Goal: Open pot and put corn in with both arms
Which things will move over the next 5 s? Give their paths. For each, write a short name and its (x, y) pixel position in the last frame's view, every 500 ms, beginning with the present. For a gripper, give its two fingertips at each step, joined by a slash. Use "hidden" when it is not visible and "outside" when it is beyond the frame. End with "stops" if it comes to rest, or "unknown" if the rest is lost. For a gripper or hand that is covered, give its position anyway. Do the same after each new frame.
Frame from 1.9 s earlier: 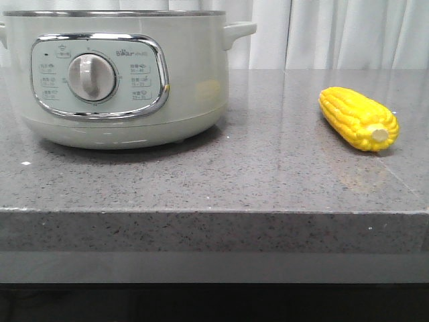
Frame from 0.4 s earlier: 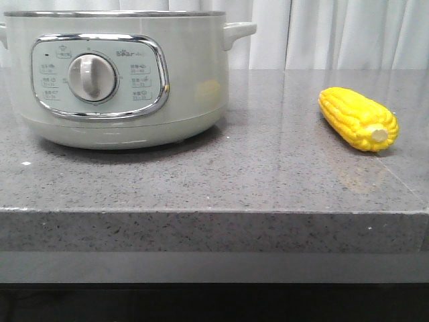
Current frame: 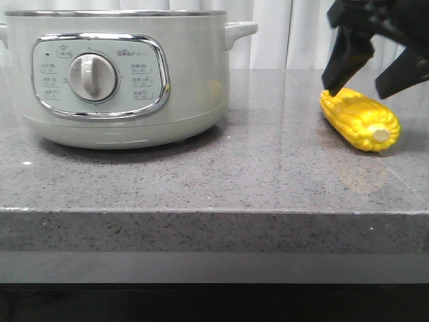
yellow corn cob: (360, 119) (352, 101) hidden hidden hidden hidden hidden hidden hidden hidden hidden
right gripper: (330, 92)/(380, 95) (327, 96)/(362, 89) outside outside outside outside outside outside outside outside outside

